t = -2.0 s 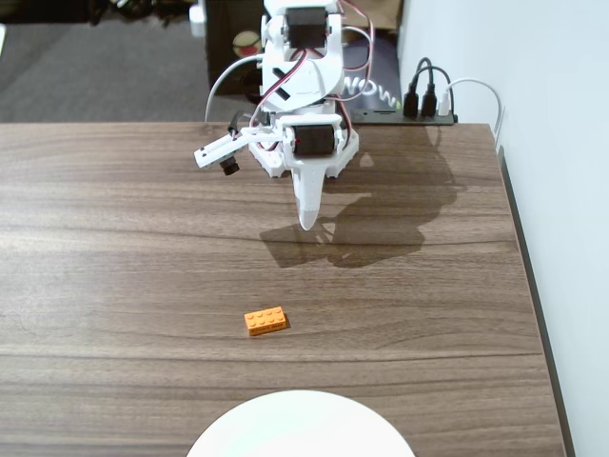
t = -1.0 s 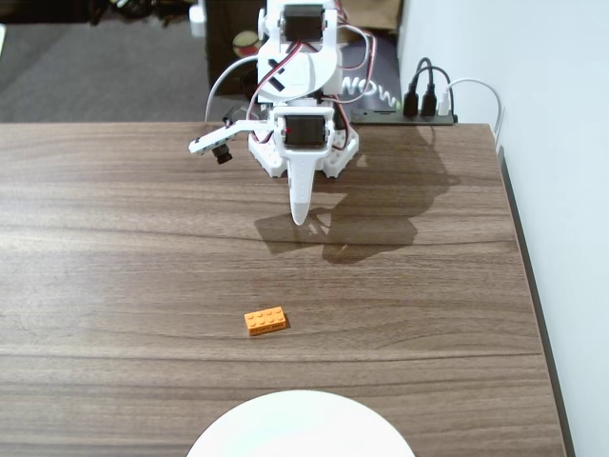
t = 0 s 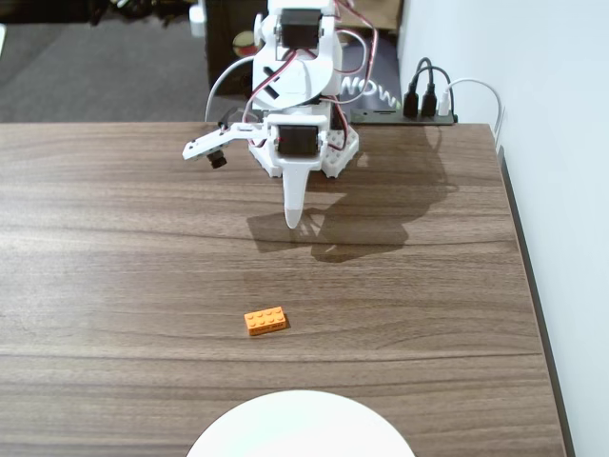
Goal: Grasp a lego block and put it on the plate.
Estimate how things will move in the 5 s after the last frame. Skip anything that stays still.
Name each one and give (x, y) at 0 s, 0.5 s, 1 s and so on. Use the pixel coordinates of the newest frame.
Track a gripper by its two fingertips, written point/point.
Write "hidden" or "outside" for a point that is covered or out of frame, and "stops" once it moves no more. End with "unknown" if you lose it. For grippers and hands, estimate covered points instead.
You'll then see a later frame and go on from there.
orange lego block: (265, 321) (265, 321) (265, 321) (265, 321) (265, 321) (265, 321) (266, 321) (270, 321) (286, 319) (303, 316) (302, 316)
gripper: (293, 227)/(293, 227) (257, 228)/(257, 229) (196, 231)/(196, 231) (175, 262)/(175, 262) (203, 290)/(203, 290) (228, 304)/(228, 304) (239, 313)/(239, 313) (244, 322)/(244, 323) (261, 332)/(261, 332) (286, 330)/(286, 330) (289, 300)/(289, 300)

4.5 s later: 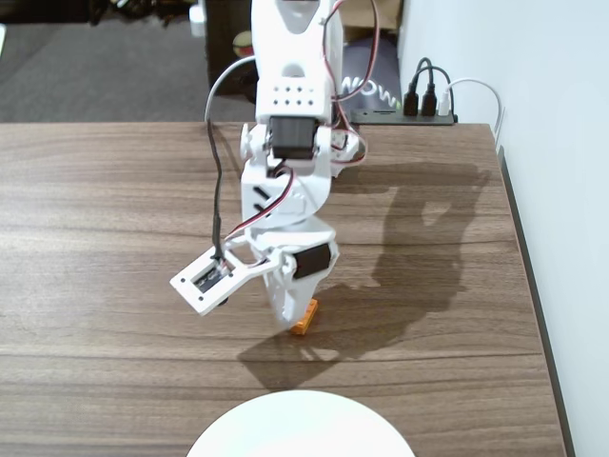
orange lego block: (303, 316) (302, 316) (302, 315) (302, 315) (302, 315) (302, 315) (302, 315) (299, 315) (292, 314) (287, 292) (278, 288)
gripper: (286, 330)/(286, 330) (289, 300)/(289, 300) (281, 285)/(281, 285) (281, 285)/(307, 293) (281, 299)/(312, 309) (289, 302)/(330, 316) (289, 306)/(334, 322) (287, 313)/(315, 323) (287, 315)/(299, 319) (284, 301)/(297, 304) (273, 291)/(288, 294)

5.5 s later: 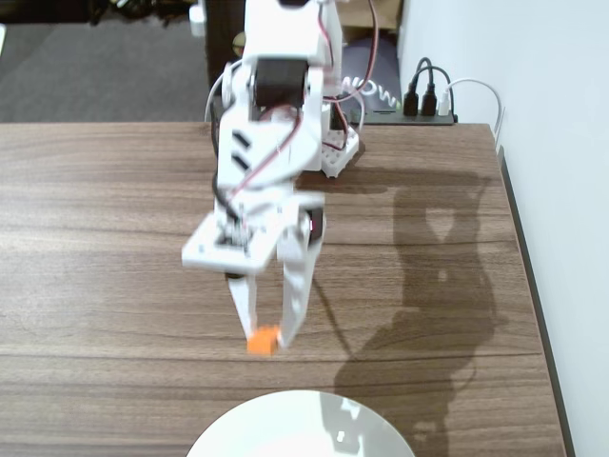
orange lego block: (264, 340) (298, 414) (300, 428) (307, 455) stops
gripper: (258, 343)/(274, 345) (292, 419)/(308, 420) (292, 424)/(308, 426) (293, 422)/(326, 427) (292, 365)/(307, 369) (300, 286)/(301, 286) (306, 243)/(306, 243) (297, 219)/(297, 219) (297, 224)/(297, 224) stops

